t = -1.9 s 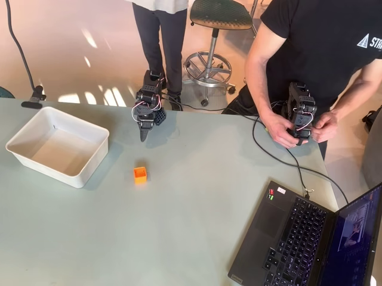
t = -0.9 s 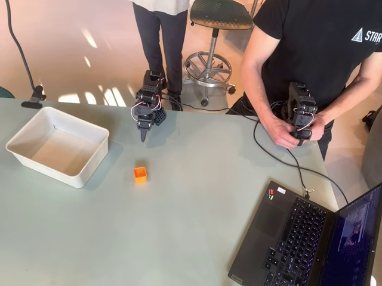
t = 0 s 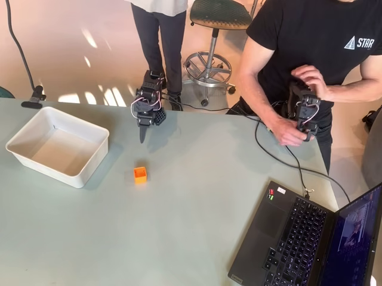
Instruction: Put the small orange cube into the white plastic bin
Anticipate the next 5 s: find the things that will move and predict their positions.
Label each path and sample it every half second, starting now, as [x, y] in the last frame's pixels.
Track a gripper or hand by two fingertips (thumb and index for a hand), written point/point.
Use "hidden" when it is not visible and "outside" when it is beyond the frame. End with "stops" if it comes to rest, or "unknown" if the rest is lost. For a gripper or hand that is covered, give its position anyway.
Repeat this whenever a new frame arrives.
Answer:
small orange cube: [140, 175] [140, 175] [140, 175] [140, 175] [139, 176] [138, 177] [138, 177] [138, 178] [138, 177] [139, 175] [138, 165]
black robot gripper: [141, 143]/[143, 141] [139, 142]/[140, 140] [137, 159]/[138, 157] [134, 174]/[136, 169] [133, 175]/[135, 168] [133, 176]/[135, 168] [141, 179]/[141, 171] [142, 185]/[142, 175] [137, 186]/[138, 177] [136, 183]/[137, 176] [135, 173]/[137, 166]
human hand on the left: [301, 126]/[314, 138] [308, 128]/[324, 144] [308, 144]/[321, 164] [307, 156]/[318, 178] [309, 153]/[322, 176] [312, 152]/[325, 176] [314, 158]/[326, 181] [313, 163]/[322, 186] [308, 163]/[308, 185] [308, 161]/[306, 183] [315, 145]/[317, 163]
human hand on the right: [300, 81]/[291, 73] [304, 77]/[294, 72] [310, 80]/[299, 75] [314, 84]/[303, 80] [314, 88]/[303, 85] [314, 91]/[304, 88] [315, 92]/[305, 89] [317, 94]/[307, 91] [317, 96]/[307, 93] [318, 97]/[307, 94] [319, 96]/[309, 91]

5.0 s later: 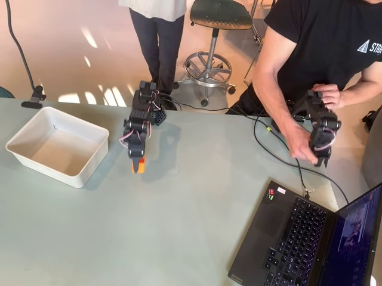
small orange cube: [138, 165] [122, 141] [95, 128] [82, 132] [75, 160] [70, 160] stops
black robot gripper: [135, 173]/[137, 166] [117, 147]/[121, 140] [87, 133]/[95, 127] [73, 137]/[83, 130] [69, 139]/[81, 133] [81, 134]/[91, 127] [98, 116]/[104, 113] [130, 117]/[132, 116] [143, 132]/[144, 130] [141, 141]/[143, 139] [142, 139]/[143, 138]
human hand on the left: [315, 145]/[317, 163] [302, 123]/[301, 139] [277, 123]/[278, 137] [266, 127]/[271, 144] [265, 129]/[270, 148] [287, 117]/[294, 132] [300, 102]/[304, 117] [310, 110]/[312, 123] [306, 122]/[312, 136] [303, 123]/[311, 136] [299, 126]/[306, 140]
human hand on the right: [319, 96]/[309, 91] [318, 113]/[315, 118] [309, 119]/[308, 125] [305, 121]/[304, 127] [304, 121]/[303, 127] [304, 121]/[303, 127] [304, 121]/[303, 127] [309, 123]/[306, 130] [315, 126]/[311, 133] stops

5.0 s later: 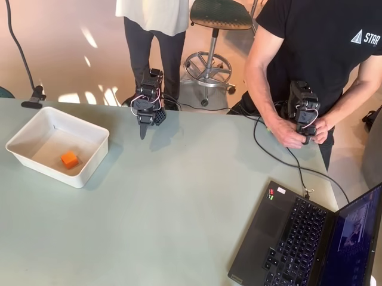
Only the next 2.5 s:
human hand on the left: [299, 126]/[306, 140] [298, 128]/[303, 142] [296, 130]/[301, 144] stops

